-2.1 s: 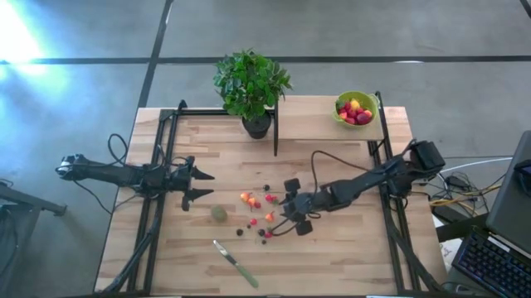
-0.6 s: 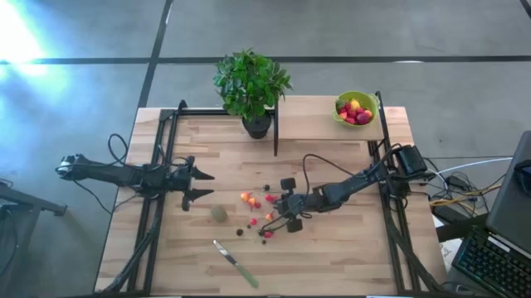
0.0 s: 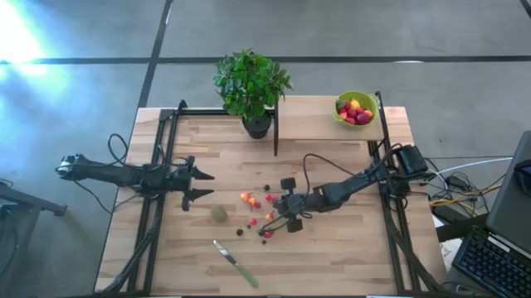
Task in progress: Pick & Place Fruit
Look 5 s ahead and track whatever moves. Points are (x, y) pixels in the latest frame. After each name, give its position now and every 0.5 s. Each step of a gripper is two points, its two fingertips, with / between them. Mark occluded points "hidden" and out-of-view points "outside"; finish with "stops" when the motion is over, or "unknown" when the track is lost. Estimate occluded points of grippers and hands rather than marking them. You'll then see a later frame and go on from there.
red strawberry with green leaves: (275, 199) (289, 182) (325, 131) (339, 118) (349, 108) hidden (348, 111) stops
robot's right gripper: (273, 205)/(273, 205) (287, 182)/(287, 182) (324, 130)/(324, 130) (348, 104)/(348, 104) (353, 104)/(353, 104) (349, 105)/(355, 101) (325, 126)/(326, 125) (305, 185)/(305, 185) (311, 189)/(311, 189) (323, 181)/(323, 181) (333, 176)/(333, 176)

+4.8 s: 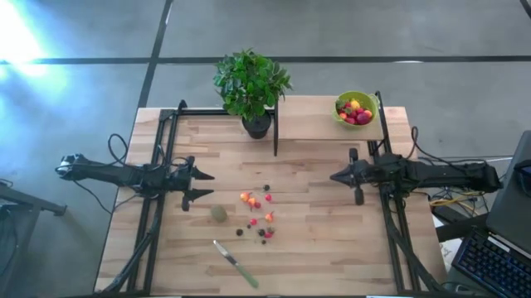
robot's left gripper: (214, 179)/(214, 191) (214, 179)/(214, 191) (214, 179)/(214, 191) (212, 171)/(211, 184) (221, 177)/(218, 190) (241, 192)/(238, 205) (248, 190)/(246, 203) (247, 188)/(246, 200) (247, 187)/(246, 199) (247, 191)/(247, 202) (249, 192)/(249, 204)
robot's right gripper: (329, 178)/(329, 178) (337, 175)/(337, 175) (337, 175)/(337, 175) (337, 175)/(337, 175) (337, 175)/(337, 175) (337, 175)/(337, 175) (337, 175)/(337, 175) (337, 175)/(337, 175) (337, 175)/(337, 175) (337, 174)/(337, 174) (337, 170)/(337, 170)

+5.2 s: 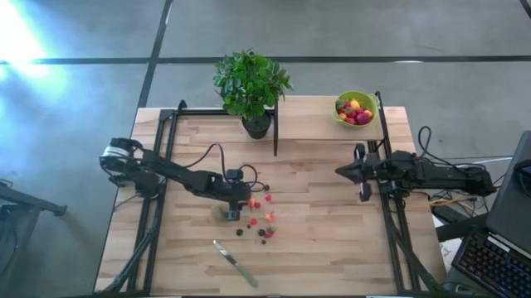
small orange-red peach: hidden hidden (252, 191) (276, 190) (281, 197) (283, 196) (283, 196) (283, 196) (285, 194) (303, 161) (333, 105)
robot's left gripper: (249, 193)/(249, 203) (242, 192)/(242, 199) (257, 186)/(258, 194) (280, 184)/(279, 193) (286, 191)/(284, 201) (287, 190)/(286, 199) (287, 190)/(286, 199) (287, 190)/(286, 199) (287, 187)/(286, 200) (287, 182)/(286, 199) (287, 182)/(285, 199)
robot's right gripper: (335, 171)/(335, 171) (331, 174)/(331, 174) (324, 184)/(324, 184) (310, 190)/(310, 190) (299, 196)/(298, 190) (292, 199)/(289, 187) (288, 196)/(287, 190) (289, 193)/(289, 192) (289, 193)/(289, 193) (305, 160)/(305, 160) (341, 103)/(341, 103)

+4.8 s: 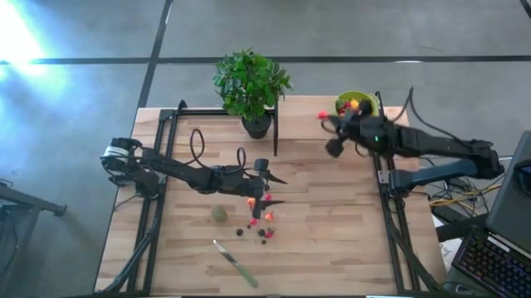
small orange-red peach: (323, 115) (349, 90) hidden hidden hidden hidden hidden (363, 102) stops
robot's left gripper: (287, 182)/(286, 199) (287, 182)/(285, 199) (286, 182)/(285, 199) (286, 182)/(285, 199) (286, 182)/(285, 199) (286, 182)/(285, 200) (282, 197)/(278, 214) (264, 198)/(262, 213) (261, 196)/(260, 211) (261, 197)/(260, 212) (262, 202)/(261, 210)
robot's right gripper: (328, 118)/(328, 118) (352, 93)/(353, 93) (360, 100)/(360, 100) (360, 104)/(360, 104) (360, 105)/(362, 103) (349, 103)/(355, 99) (331, 121)/(332, 120) (326, 134)/(326, 134) stops

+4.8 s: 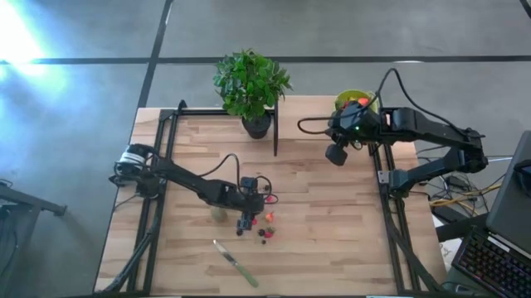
red raspberry: hidden hidden (280, 204) (289, 203) (296, 196) (297, 193) (297, 192) (297, 192) (299, 189) (307, 172) (315, 156)
robot's left gripper: (262, 200)/(261, 211) (262, 203)/(262, 207) (275, 201)/(275, 206) (295, 202)/(294, 208) (300, 191)/(299, 197) (300, 188)/(300, 194) (301, 187)/(300, 193) (301, 186)/(300, 192) (301, 186)/(300, 192) (301, 182)/(300, 195) (299, 177)/(298, 196)
robot's right gripper: (326, 133)/(326, 133) (326, 137)/(326, 137) (316, 156)/(316, 156) (317, 184)/(317, 183) (311, 200)/(311, 195) (303, 208)/(302, 198) (298, 199)/(299, 190) (296, 195)/(297, 188) (296, 194)/(296, 190) (296, 194)/(296, 190) (311, 162)/(314, 158)

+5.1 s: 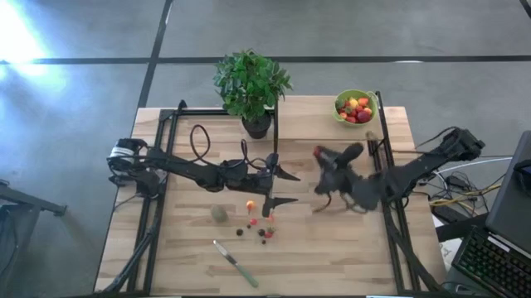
red raspberry: (317, 152) (347, 99) hidden hidden hidden (355, 108) stops
robot's left gripper: (299, 177)/(298, 197) (299, 178)/(297, 197) (298, 179)/(297, 198) (298, 179)/(297, 198) (298, 179)/(297, 198) (298, 179)/(297, 198) (298, 179)/(297, 198) (284, 179)/(283, 197) (255, 171)/(259, 186) (256, 176)/(260, 190) (259, 182)/(263, 196)
robot's right gripper: (315, 151)/(318, 147) (346, 96)/(350, 92) (356, 94)/(361, 91) (358, 101)/(362, 97) (357, 103)/(365, 97) (351, 104)/(361, 96) (332, 128)/(336, 120) (322, 171)/(324, 165) (321, 183)/(322, 179) stops

